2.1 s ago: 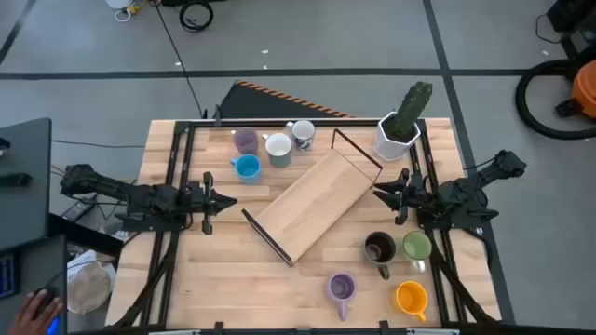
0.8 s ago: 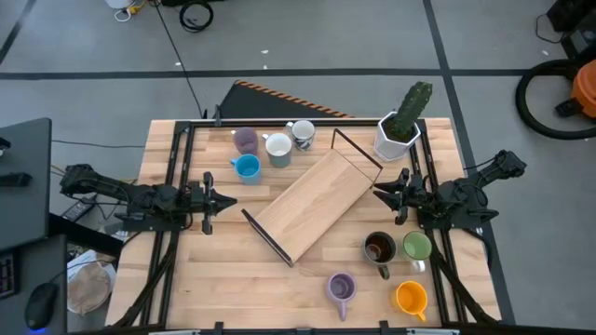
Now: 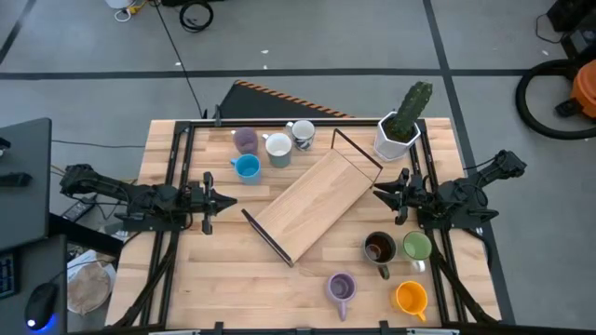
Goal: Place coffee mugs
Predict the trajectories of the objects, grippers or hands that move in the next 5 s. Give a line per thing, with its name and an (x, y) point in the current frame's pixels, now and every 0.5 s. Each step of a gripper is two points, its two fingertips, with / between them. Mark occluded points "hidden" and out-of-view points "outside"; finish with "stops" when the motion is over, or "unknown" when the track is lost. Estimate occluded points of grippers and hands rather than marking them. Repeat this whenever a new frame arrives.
dark grey mug: (379, 250) (379, 250) (379, 250) (379, 250) (379, 250) (379, 250) (381, 250) (384, 249) (383, 237) (375, 209) (361, 186)
robot's left gripper: (237, 201)/(237, 201) (233, 195)/(233, 195) (228, 190)/(228, 190) (219, 173)/(219, 173) (221, 163)/(221, 164) (231, 167)/(231, 167) (230, 166)/(230, 167) (235, 174)/(235, 174) stops
robot's right gripper: (373, 191)/(374, 184) (373, 188)/(375, 181) (375, 187)/(376, 180) (376, 182)/(377, 174) (360, 201)/(361, 192) (358, 222)/(359, 212) (372, 241)/(371, 226) (380, 238)/(377, 230) (376, 225)/(375, 222) (370, 200)/(369, 198) (360, 176)/(358, 174)

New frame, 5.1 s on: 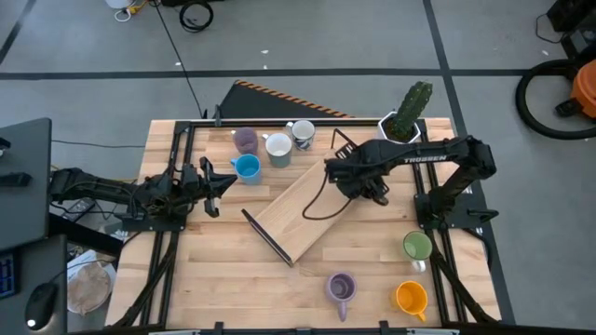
robot's right gripper: (358, 174)/(356, 172) (357, 169)/(354, 166) (353, 171)/(350, 167) (353, 169)/(347, 160) (351, 162)/(347, 152) (361, 172)/(365, 162) (375, 182)/(380, 173) (378, 192)/(384, 183) stops

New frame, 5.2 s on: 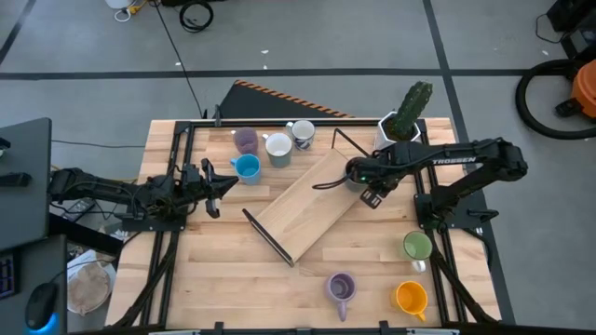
robot's left gripper: (239, 178)/(239, 178) (239, 178)/(239, 178) (239, 178)/(239, 178) (238, 177)/(238, 178) (237, 175)/(237, 175) (249, 159)/(249, 159) (274, 157)/(274, 157) (279, 148)/(281, 150) (286, 150)/(291, 157) (284, 150)/(289, 158) (283, 152)/(285, 156)
robot's right gripper: (378, 190)/(381, 186) (379, 192)/(382, 188) (378, 192)/(382, 187) (376, 187)/(381, 181) (370, 182)/(374, 176) (362, 183)/(365, 176) (358, 189)/(360, 182) (356, 192)/(359, 184) (363, 194)/(366, 187) stops

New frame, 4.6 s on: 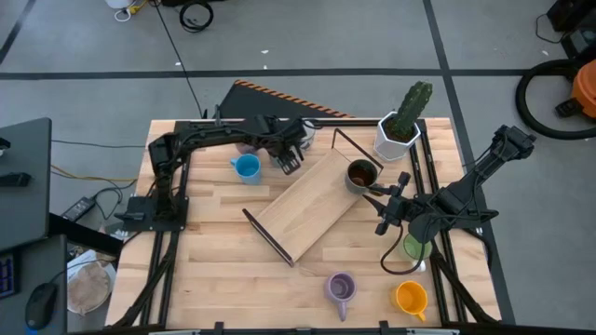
grey-green mug with white interior: (280, 151) (280, 151) (280, 148) (299, 149) (325, 159) (329, 159) stops
robot's left gripper: (283, 150)/(288, 157) (284, 155)/(285, 158) (284, 156)/(284, 157) (309, 157)/(309, 158) (327, 164)/(327, 165) (330, 163)/(330, 164) (331, 164)/(332, 165) (334, 162)/(335, 166) (337, 159)/(338, 165) (324, 156)/(323, 162) (322, 153)/(319, 159)

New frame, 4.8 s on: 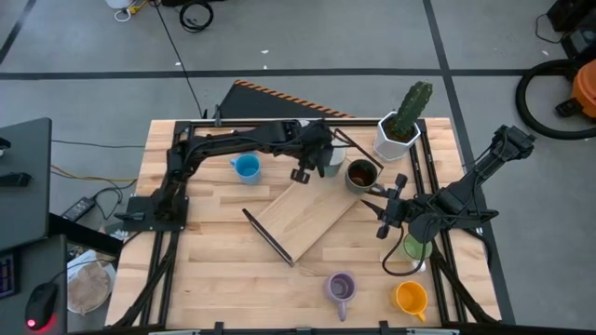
white patterned mug: (303, 135) (303, 135) (303, 135) (303, 135) (303, 135) (302, 135) (295, 142) (291, 155) (298, 161) (305, 167) (310, 172)
robot's left gripper: (321, 154)/(319, 161) (325, 156)/(322, 162) (322, 149)/(319, 155) (307, 135)/(306, 141) (302, 138)/(302, 144) (300, 139)/(300, 143) (292, 140)/(292, 140) (292, 174)/(292, 174) (306, 183)/(306, 183) stops

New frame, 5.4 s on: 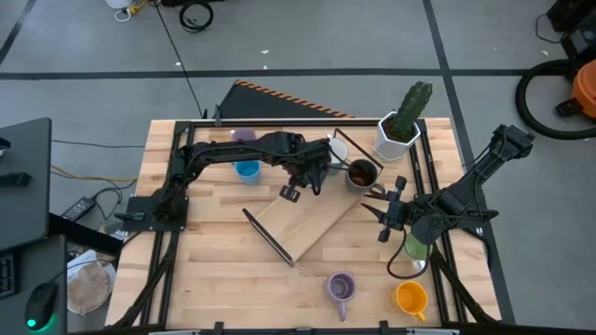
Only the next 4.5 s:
blue mug: (247, 168) (247, 168) (247, 168) (247, 168) (247, 168) (247, 168) (250, 169) (258, 170) (268, 184) (280, 193)
robot's left gripper: (309, 178)/(308, 181) (304, 179)/(303, 182) (282, 175)/(281, 178) (259, 169)/(260, 172) (257, 159)/(262, 168) (253, 168)/(258, 176) (258, 176)/(258, 176) (263, 179)/(263, 179) (273, 196)/(273, 197) (291, 203)/(291, 203)

